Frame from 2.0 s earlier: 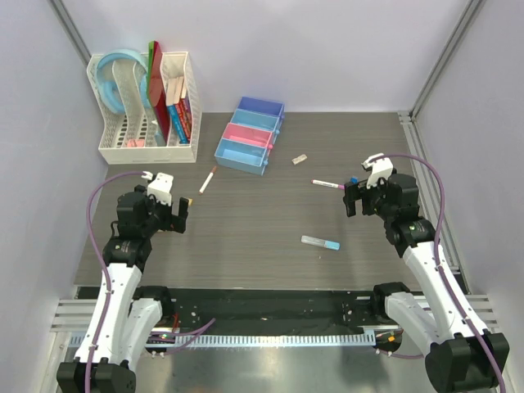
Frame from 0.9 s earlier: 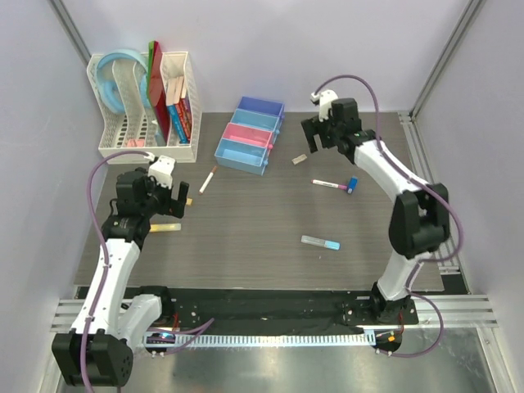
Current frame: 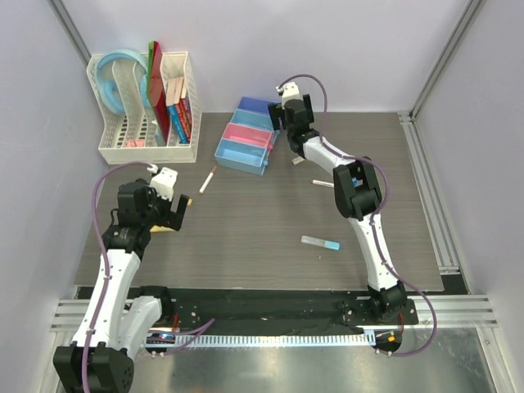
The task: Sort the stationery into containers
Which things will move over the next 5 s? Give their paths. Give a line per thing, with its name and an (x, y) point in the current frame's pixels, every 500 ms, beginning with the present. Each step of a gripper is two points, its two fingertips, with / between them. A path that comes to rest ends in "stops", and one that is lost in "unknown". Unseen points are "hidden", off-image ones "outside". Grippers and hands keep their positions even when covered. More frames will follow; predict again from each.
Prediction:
four-compartment blue and pink organizer: (250, 135) (253, 136) (256, 137) (263, 141) (270, 145) (272, 145) (273, 144) (275, 140) (275, 139) (275, 138) (275, 135)
robot's left gripper: (154, 201)/(182, 212) (152, 205)/(181, 215) (153, 207)/(181, 218) (157, 210)/(184, 221) (160, 205)/(187, 217) (214, 186)/(234, 206) (253, 175)/(268, 196) (249, 168)/(262, 190) (248, 155)/(264, 178) (257, 161)/(271, 184) (251, 145)/(264, 166)
robot's right gripper: (278, 116)/(301, 110) (273, 117)/(296, 111) (282, 122)/(306, 121) (296, 134)/(320, 137) (295, 138)/(320, 136) (331, 125)/(359, 118) (361, 146)/(390, 140) (355, 150)/(385, 145) (352, 153)/(381, 148) stops

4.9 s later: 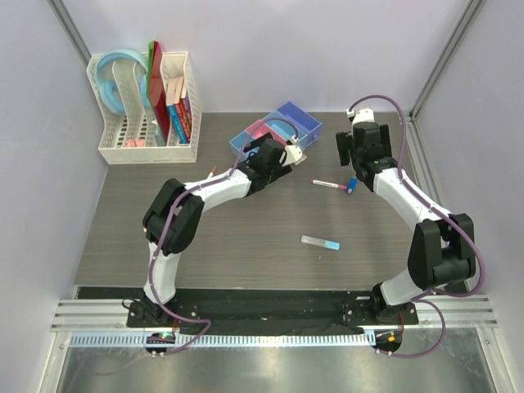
robot's left gripper: (252, 146)/(266, 168) (239, 140)/(251, 159) (221, 132)/(239, 151) (220, 112)/(238, 127) (225, 110)/(241, 125) (226, 111)/(241, 125) (228, 111)/(243, 126) (230, 118)/(244, 133) (226, 119)/(240, 135) (216, 125)/(230, 142) (210, 116)/(227, 133)
robot's right gripper: (351, 153)/(380, 149) (349, 154)/(378, 149) (335, 136)/(362, 130) (324, 116)/(349, 113) (324, 116)/(348, 114) (319, 107)/(343, 107) (313, 114)/(336, 114) (316, 125)/(340, 125) (309, 126)/(333, 124) (301, 132)/(325, 125) (299, 140)/(323, 133)

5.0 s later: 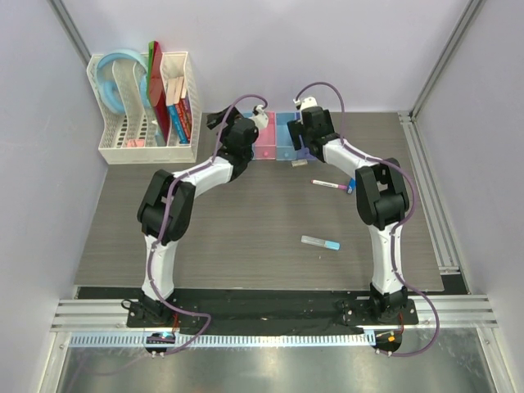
robot's left gripper: (210, 116)/(227, 133) (203, 122)/(221, 139) (197, 131)/(215, 148) (194, 133)/(213, 150) (192, 135)/(210, 152) (192, 135)/(211, 152) (192, 135)/(210, 152) (192, 135)/(210, 152) (192, 138)/(210, 156) (177, 148)/(196, 167) (171, 169)/(187, 190)
robot's right gripper: (300, 141)/(323, 133) (303, 136)/(329, 128) (293, 162)/(318, 157) (285, 170)/(309, 169) (286, 170)/(310, 170) (288, 166)/(311, 168) (291, 162)/(313, 165) (292, 162)/(306, 162) (294, 165)/(308, 165) (297, 143)/(312, 143) (302, 117)/(317, 117)

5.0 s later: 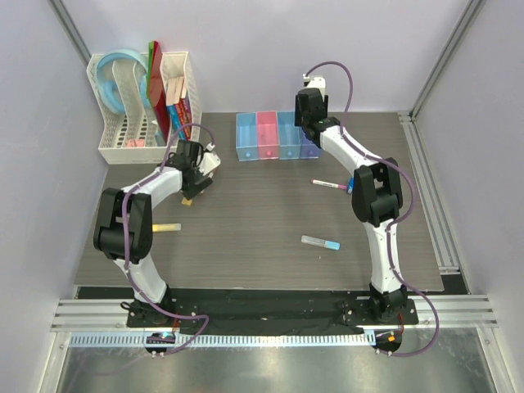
robot's left gripper: (171, 170)/(187, 191) (171, 176)/(186, 197) (170, 182)/(186, 204) (175, 186)/(190, 207) (180, 199)/(193, 220) (187, 208)/(191, 216) (193, 206)/(194, 207) (259, 154)/(259, 155) (293, 131)/(294, 132) (313, 136)/(314, 138) (303, 124)/(316, 141)
robot's right gripper: (303, 117)/(317, 117) (308, 123)/(322, 123) (302, 125)/(316, 124) (301, 126)/(315, 125) (299, 126)/(317, 124) (299, 129)/(317, 127) (311, 122)/(332, 121) (346, 152)/(369, 151) (365, 161)/(389, 161) stops

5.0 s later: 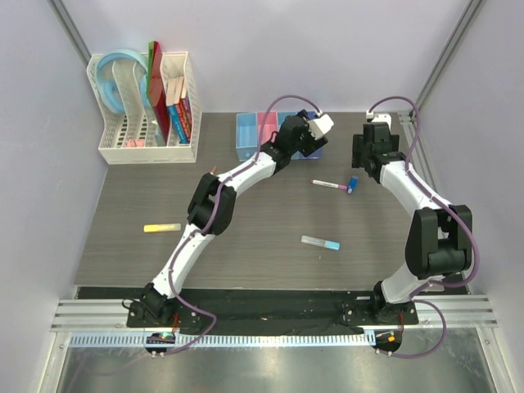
four-compartment blue and pink organizer: (279, 135) (279, 135) (281, 136) (283, 136) (282, 137) (281, 138) (280, 142) (277, 152) (275, 159) stops
beige rectangular eraser: hidden (309, 141) (311, 141) hidden hidden hidden hidden hidden hidden (306, 164) (306, 164)
robot's left gripper: (302, 124)/(315, 141) (256, 94)/(275, 110) (215, 122)/(234, 136) (219, 127)/(237, 142) (219, 122)/(239, 134) (223, 120)/(245, 132) (226, 131)/(246, 144) (227, 145)/(247, 159) (223, 146)/(244, 161) (202, 132)/(227, 149) (187, 178)/(207, 195)
robot's right gripper: (362, 161)/(387, 162) (346, 138)/(369, 139) (318, 124)/(342, 123) (312, 136)/(336, 133) (309, 141)/(332, 136) (308, 146)/(331, 141) (308, 149)/(331, 144) (305, 161)/(328, 154) (305, 162)/(329, 154) (314, 151)/(340, 139) (323, 188)/(346, 172)

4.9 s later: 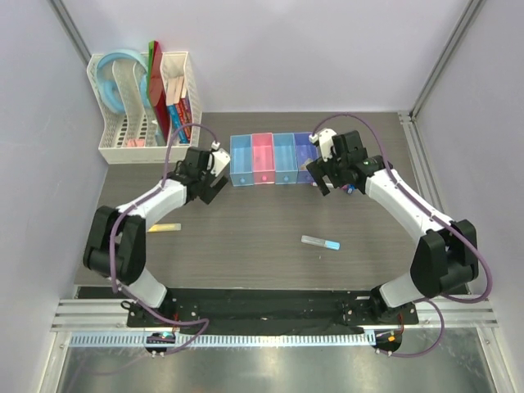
white marker with orange cap: hidden (208, 180) (208, 180) (210, 181) (224, 194) (228, 198) (228, 198) (228, 198) (228, 198) (228, 197) (227, 192)
white marker with magenta cap: (329, 186) (329, 186) (329, 186) (329, 186) (329, 186) (329, 186) (332, 191) (335, 181) (336, 163) (334, 143) (329, 173)
robot's left gripper: (187, 175)/(208, 192) (193, 174)/(213, 190) (202, 178)/(212, 186) (209, 184)/(209, 184) (210, 163)/(210, 163) (207, 161)/(216, 166) (205, 162)/(215, 167) (206, 182)/(220, 188) (214, 189)/(228, 194) (223, 197)/(231, 200) (228, 194)/(228, 194)
robot's right gripper: (321, 186)/(345, 170) (323, 192)/(344, 174) (326, 191)/(344, 172) (326, 194)/(339, 172) (332, 195)/(340, 172) (336, 189)/(339, 173) (338, 187)/(338, 187) (345, 193)/(346, 192) (348, 172)/(348, 172) (343, 150)/(344, 149) (339, 145)/(339, 145)

